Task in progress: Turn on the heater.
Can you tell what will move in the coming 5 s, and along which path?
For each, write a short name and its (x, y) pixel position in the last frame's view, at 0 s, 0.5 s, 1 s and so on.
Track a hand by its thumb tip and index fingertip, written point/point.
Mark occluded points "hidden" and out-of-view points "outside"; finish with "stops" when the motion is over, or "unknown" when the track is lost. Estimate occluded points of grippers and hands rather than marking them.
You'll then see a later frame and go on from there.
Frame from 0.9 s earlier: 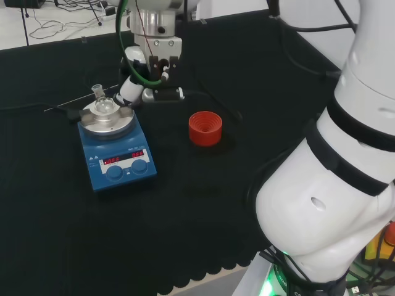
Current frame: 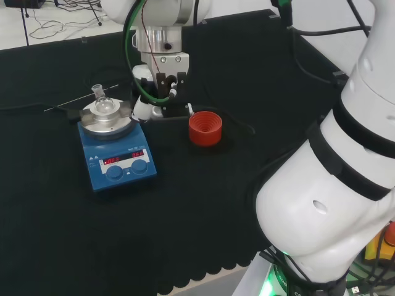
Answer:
white five-fingered robot hand: (135, 118)/(134, 104) (134, 141)/(128, 125) (131, 162)/(123, 148) (129, 174)/(120, 159) (126, 179)/(117, 163) (124, 181)/(114, 165) (123, 182)/(113, 168) stops

